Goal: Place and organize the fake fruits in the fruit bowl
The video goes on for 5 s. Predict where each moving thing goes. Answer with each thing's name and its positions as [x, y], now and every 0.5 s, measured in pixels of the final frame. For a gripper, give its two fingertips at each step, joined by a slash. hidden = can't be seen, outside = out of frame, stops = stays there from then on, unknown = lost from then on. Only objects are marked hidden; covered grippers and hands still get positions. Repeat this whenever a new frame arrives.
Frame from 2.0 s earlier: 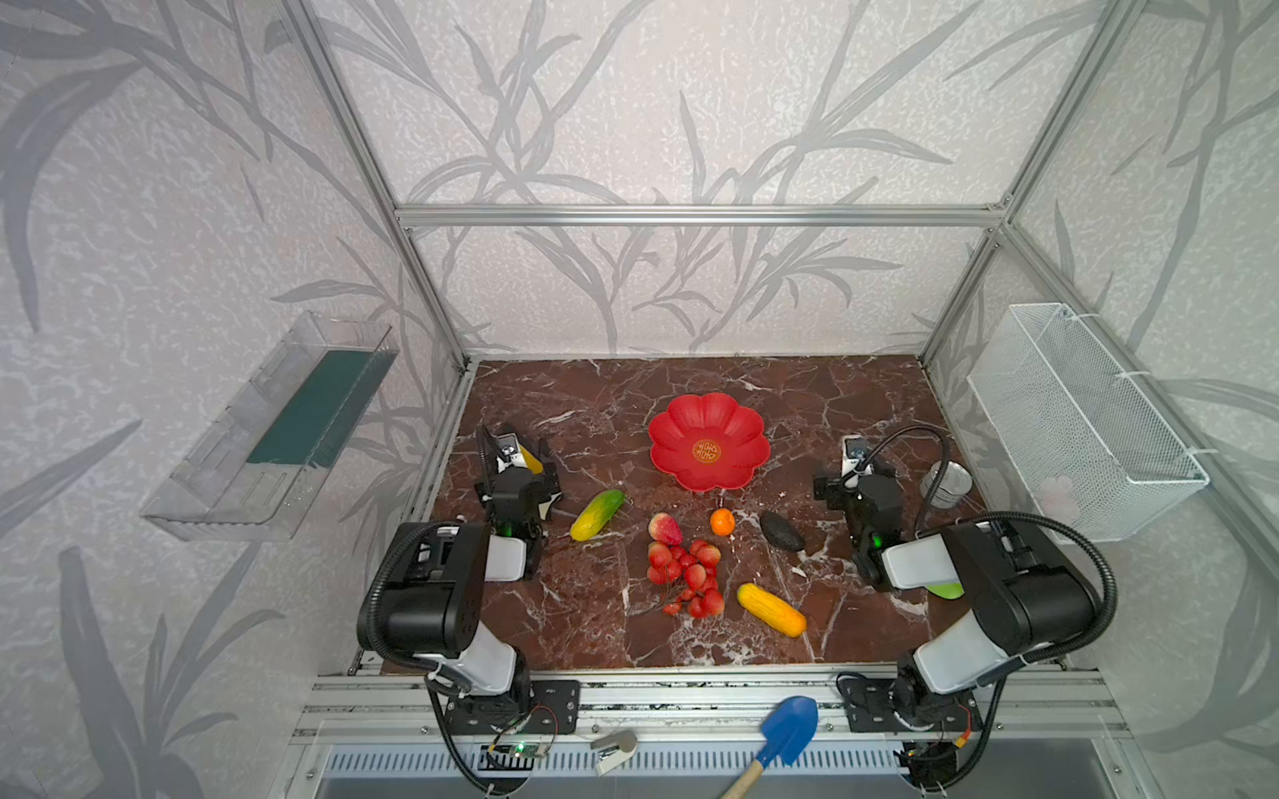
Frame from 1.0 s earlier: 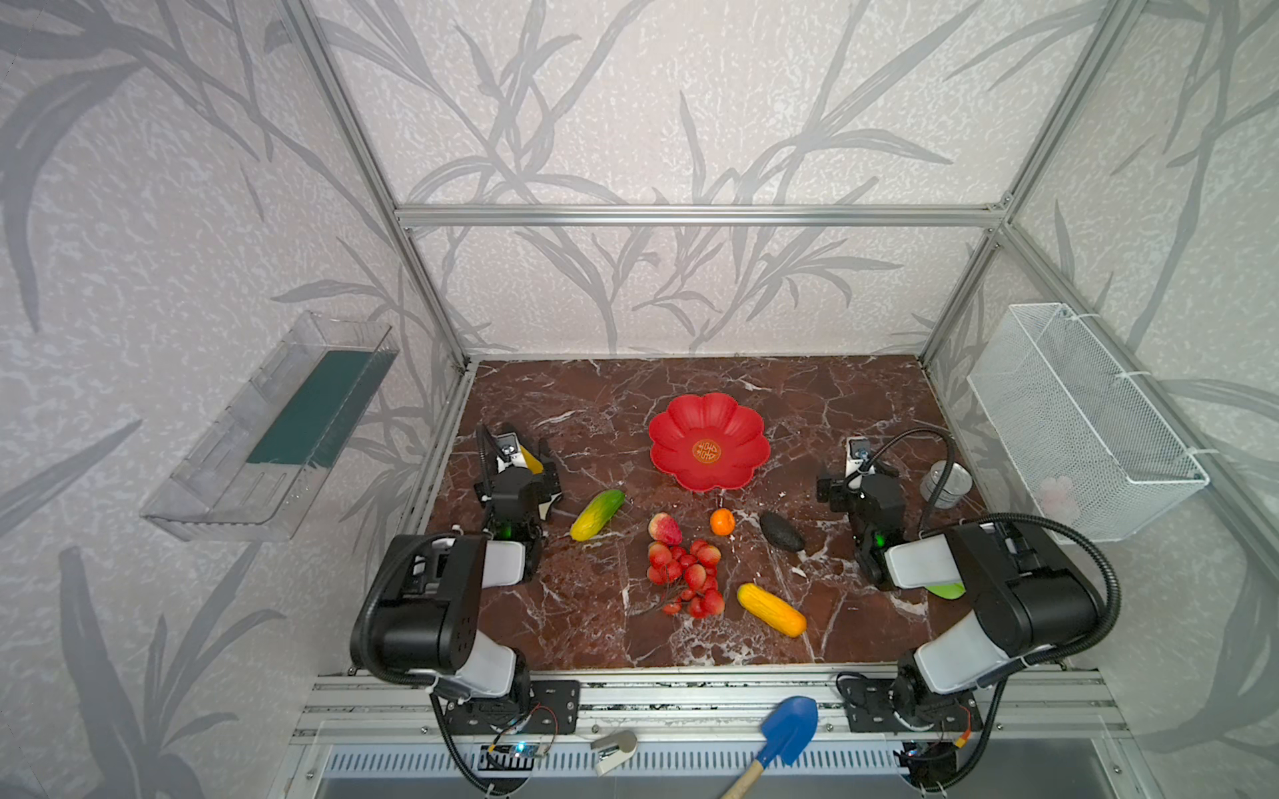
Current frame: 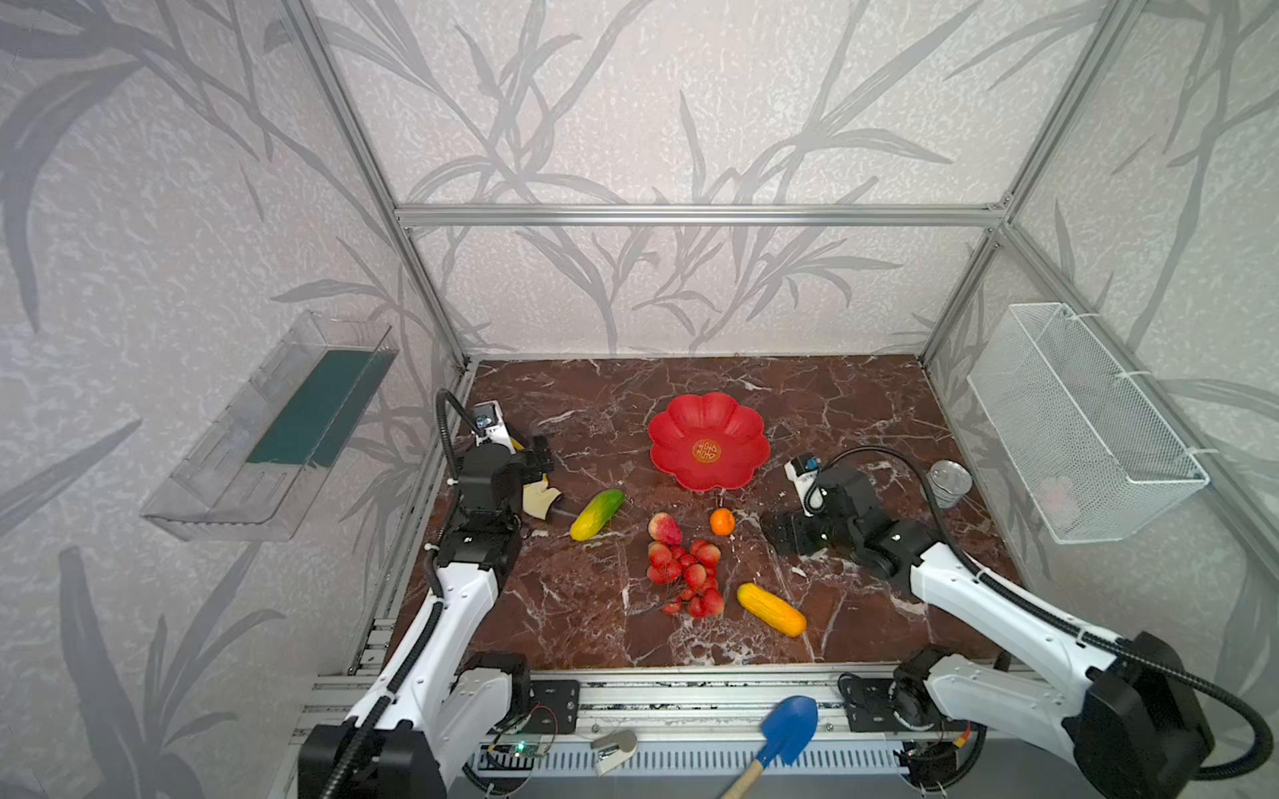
dark avocado: [781, 531] [777, 531] [777, 489] [703, 437] stops
green-yellow mango: [598, 515] [598, 515] [598, 515] [598, 515] [598, 515] [598, 515] [602, 517] [602, 515] [643, 464] [680, 426] [681, 429]
robot's left gripper: [481, 438]/[535, 428] [479, 437]/[534, 427] [476, 438]/[530, 427] [476, 439]/[531, 429] [501, 435]/[547, 430] [573, 456]/[606, 461] [591, 508]/[626, 518] [597, 513]/[614, 517] [641, 451]/[656, 452] [678, 426]/[691, 426] [677, 425]/[698, 423]
robot's right gripper: [763, 523]/[802, 511] [756, 539]/[780, 530] [760, 487]/[779, 481] [692, 439]/[707, 432] [693, 452]/[725, 439] [753, 449]/[797, 443] [772, 459]/[818, 454] [777, 466]/[823, 462] [791, 466]/[838, 462] [806, 485]/[855, 481] [806, 498]/[854, 493]

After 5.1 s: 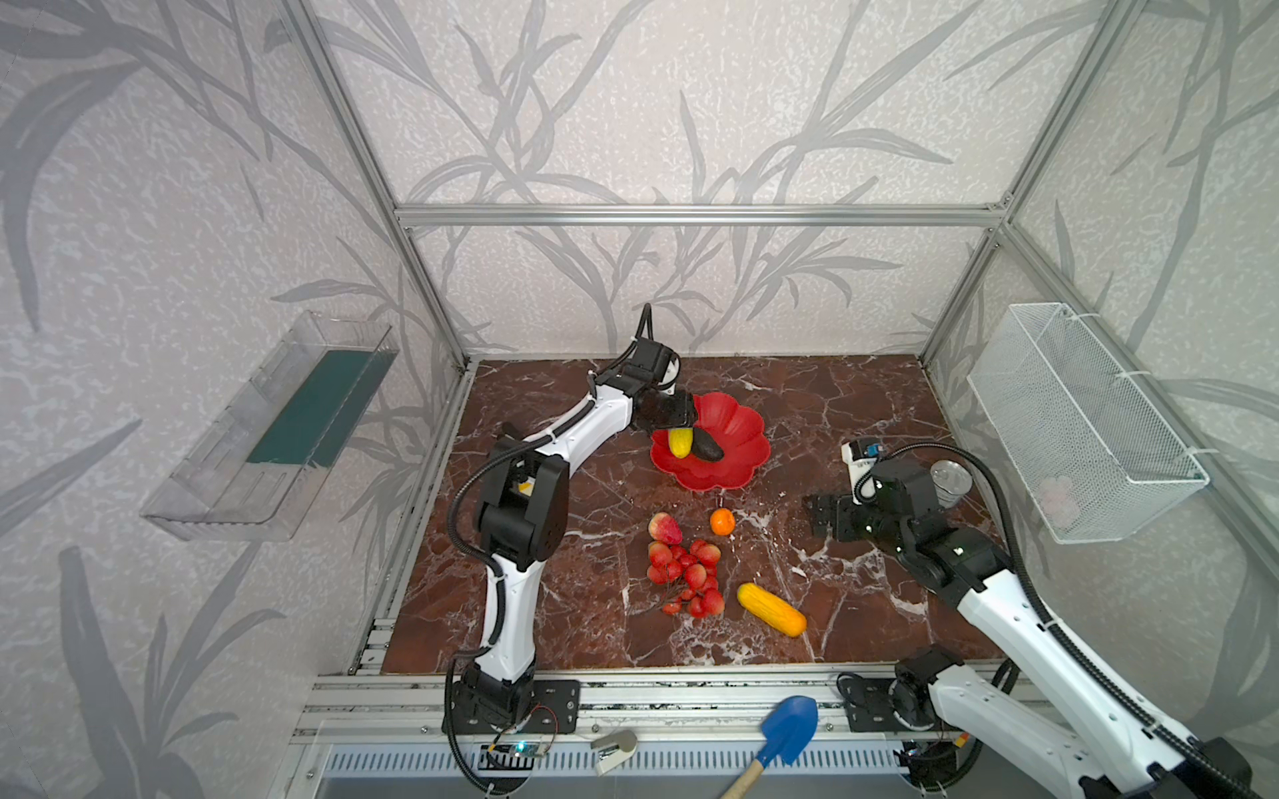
long yellow fruit: [771, 609] [771, 609] [771, 609] [771, 602] [759, 536] [739, 449] [729, 445] stops
red-yellow peach: [665, 529] [665, 529] [665, 529] [665, 529] [665, 529] [665, 529] [665, 529] [665, 529] [665, 529] [668, 524] [678, 495]
robot's left gripper: [676, 418]/[698, 416] [624, 374]/[661, 377] [528, 437]/[575, 428] [528, 440]/[573, 428] [530, 443]/[575, 431] [533, 464]/[578, 455] [537, 471]/[583, 465] [577, 480]/[613, 474] [634, 507]/[667, 502] [655, 523]/[681, 519] [663, 517]/[679, 514]
robot's right gripper: [803, 501]/[851, 496] [769, 549]/[810, 534] [753, 615]/[792, 591] [756, 613]/[778, 600] [749, 543]/[766, 536] [726, 444]/[743, 442] [714, 441]/[740, 439] [736, 436]/[778, 435] [768, 478]/[814, 474] stops

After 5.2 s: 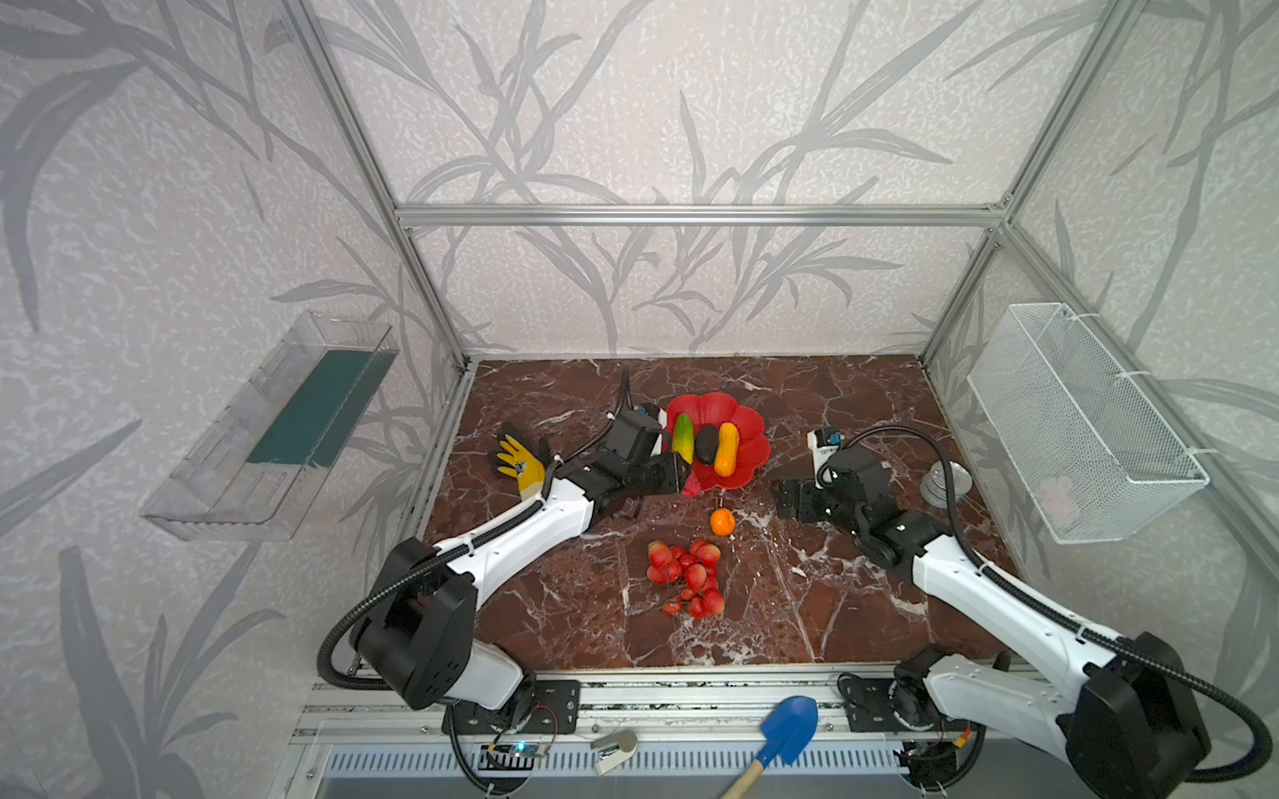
small orange: [721, 521] [721, 521] [721, 521] [721, 521] hidden hidden hidden hidden hidden [715, 417] [715, 417]
robot's left gripper: [673, 472]/[689, 471] [700, 450]/[715, 450] [693, 457]/[718, 456] [649, 397]/[687, 398] [552, 439]/[598, 432] [544, 445]/[591, 438] [538, 448]/[587, 444] [546, 456]/[593, 455] [590, 493]/[622, 496] [621, 528]/[649, 534] [652, 586]/[678, 598]
robot's right gripper: [772, 483]/[818, 479] [779, 487]/[825, 483] [777, 495]/[822, 492] [749, 515]/[789, 509] [706, 521]/[742, 514] [708, 518]/[729, 516] [735, 491]/[752, 488] [726, 420]/[741, 418] [706, 410]/[720, 406] [704, 423]/[739, 414] [741, 449]/[784, 445]

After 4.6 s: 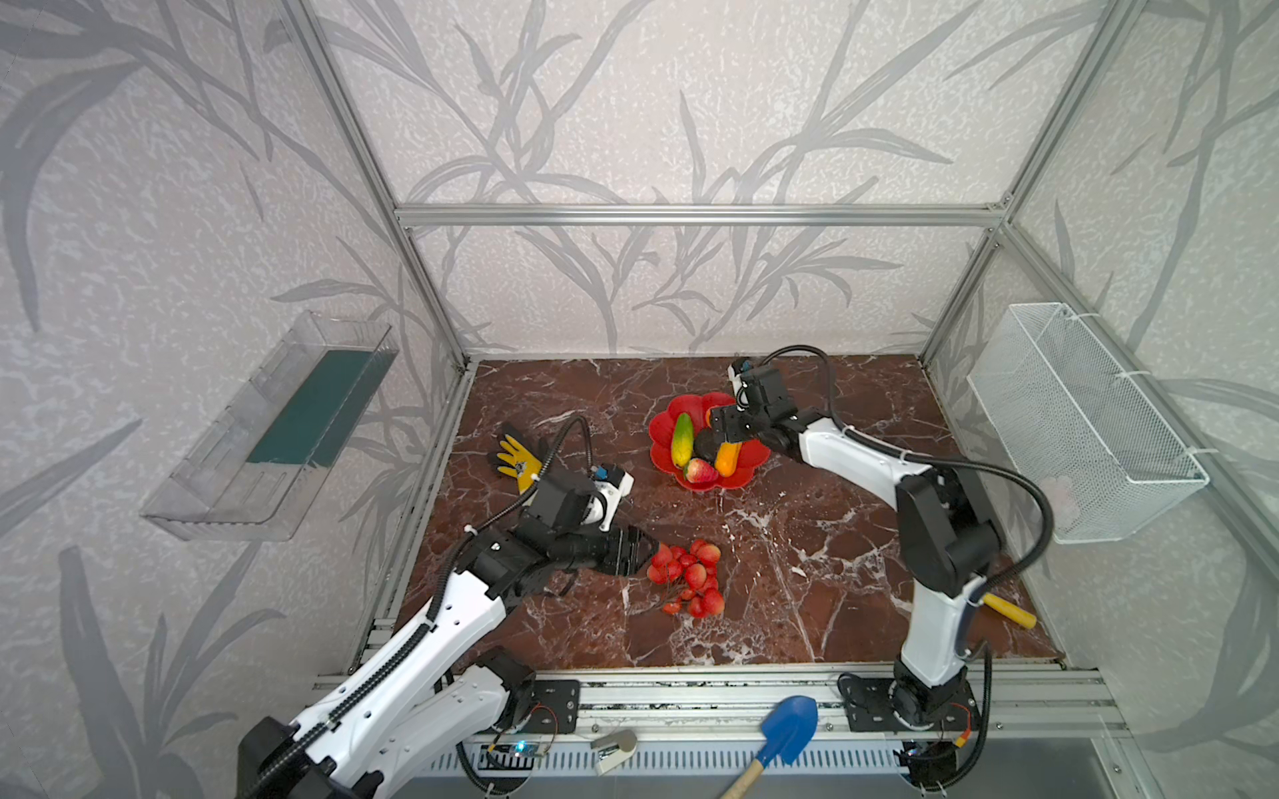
bunch of red lychees: [685, 577] [685, 577] [685, 577] [697, 582] [717, 529] [730, 467] [739, 435] stops
robot's left gripper: [632, 541]/[659, 548] [651, 592]/[678, 603] [657, 617]/[679, 626] [677, 620]/[679, 620] [697, 567]/[698, 567] [724, 455]/[725, 456] [713, 458]/[719, 460] [687, 432]/[717, 439] [556, 439]/[609, 443] [492, 489]/[542, 479] [492, 479]/[539, 468]
robot's right gripper: [710, 419]/[748, 411] [747, 457]/[791, 453] [760, 458]/[805, 456] [760, 461]/[805, 460] [766, 460]/[811, 460] [797, 458]/[844, 460] [806, 467]/[853, 469] [804, 469]/[851, 471] [807, 469]/[856, 466] [819, 479]/[868, 474] [818, 474]/[864, 467]

